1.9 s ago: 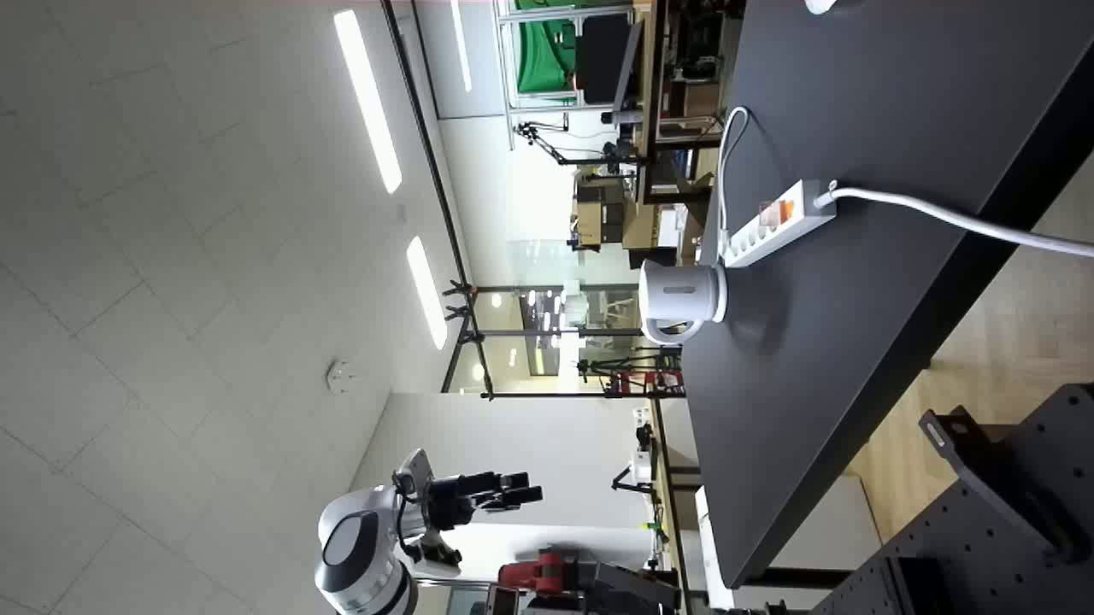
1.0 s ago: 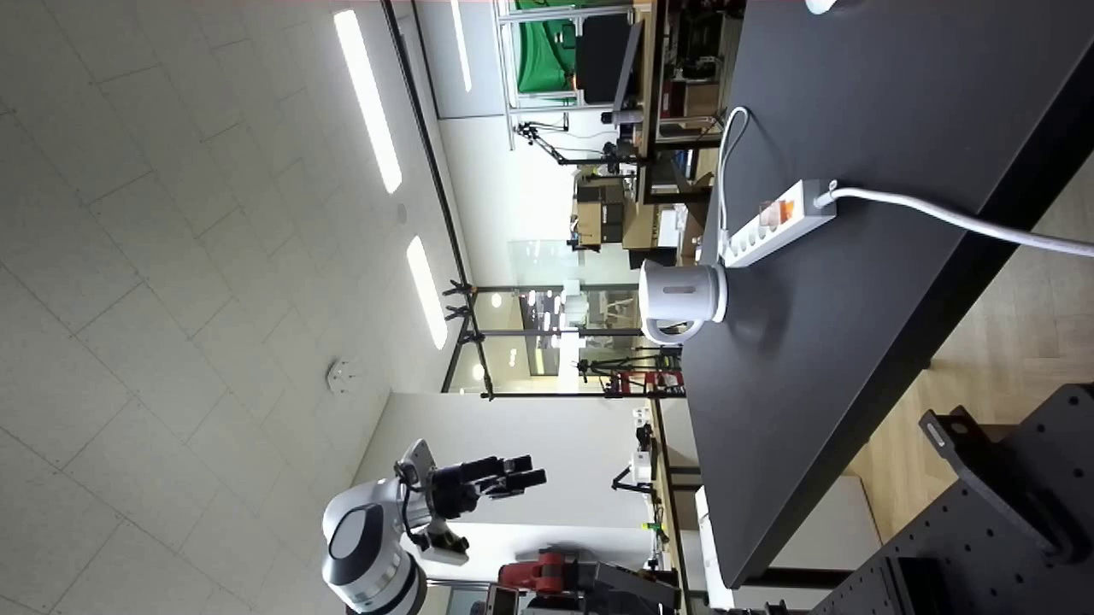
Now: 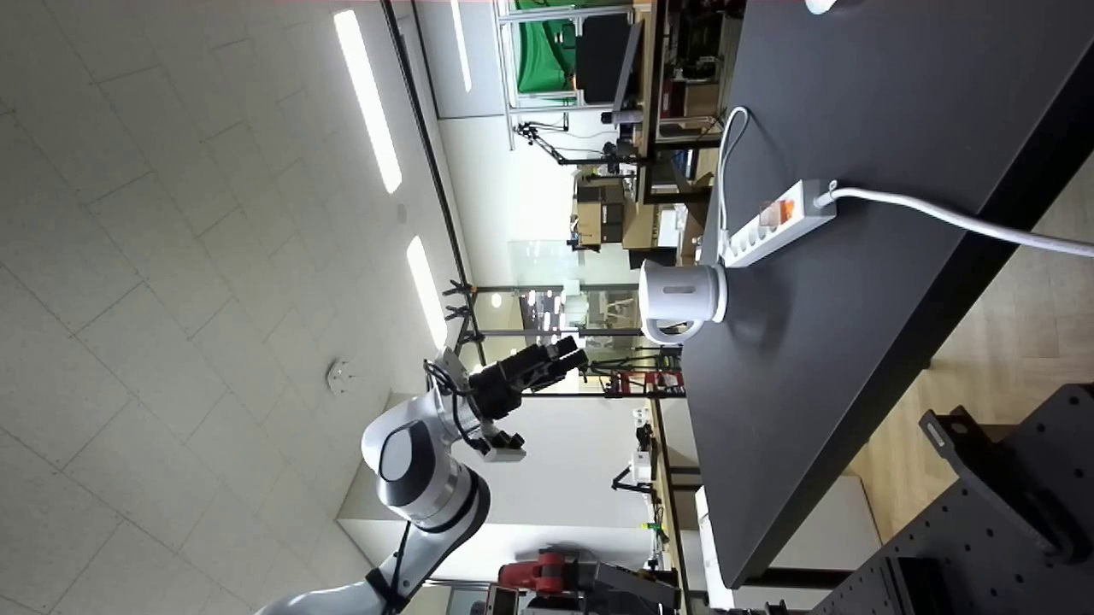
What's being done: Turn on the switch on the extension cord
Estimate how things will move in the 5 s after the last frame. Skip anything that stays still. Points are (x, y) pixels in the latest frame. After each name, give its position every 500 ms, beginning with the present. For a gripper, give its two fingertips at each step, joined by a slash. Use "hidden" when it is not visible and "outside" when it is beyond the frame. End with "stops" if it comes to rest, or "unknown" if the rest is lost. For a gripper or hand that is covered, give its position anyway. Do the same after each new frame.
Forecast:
black robot gripper: (585, 357)/(573, 342) (599, 328)/(589, 315) (613, 298)/(604, 288) (629, 274)/(622, 266) (655, 271)/(646, 265) (680, 267)/(670, 263) (686, 266)/(675, 263) (680, 258)/(671, 255) (698, 238)/(693, 234) (726, 215)/(722, 212) (740, 212)/(736, 209)

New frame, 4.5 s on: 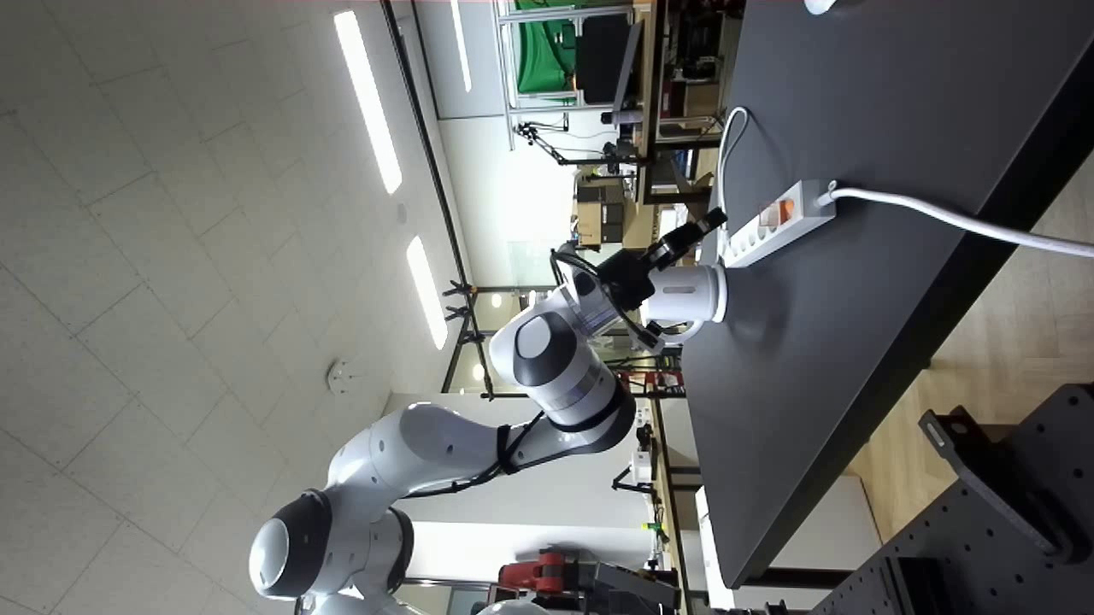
black robot gripper: (725, 215)/(721, 212) (739, 212)/(735, 209) (753, 209)/(749, 206) (761, 204)/(758, 201) (749, 190)/(745, 187) (739, 181)/(735, 177) (740, 190)/(738, 185) (750, 200)/(748, 196) (765, 212)/(763, 208) (771, 207)/(769, 203) (774, 195)/(772, 191)

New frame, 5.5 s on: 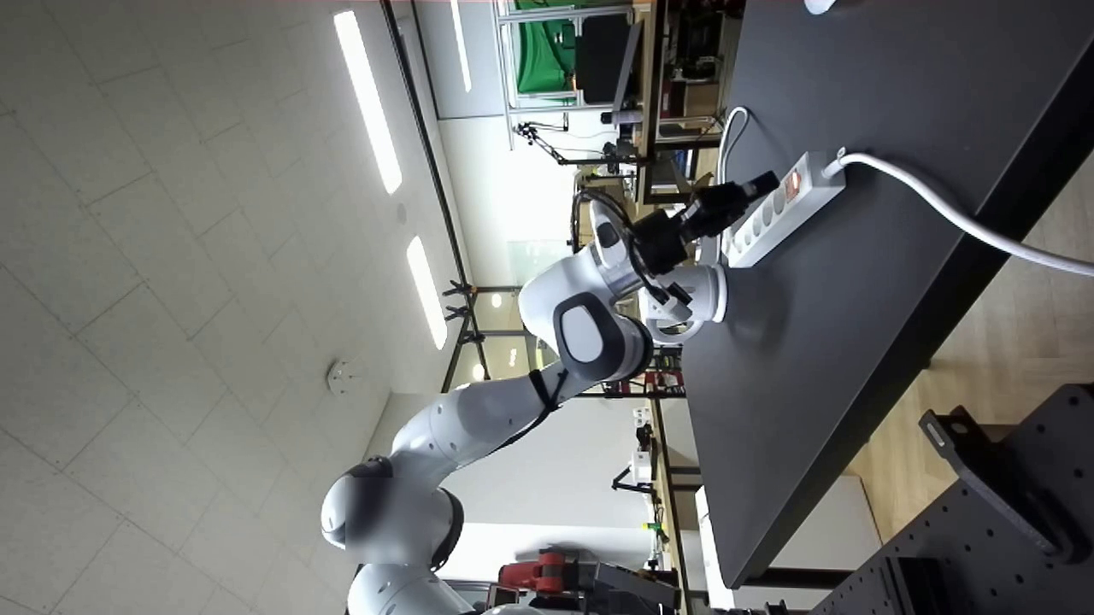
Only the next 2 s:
black robot gripper: (778, 183)/(774, 178) (750, 177)/(745, 169) (726, 174)/(719, 160) (725, 184)/(717, 159) (725, 191)/(714, 157)

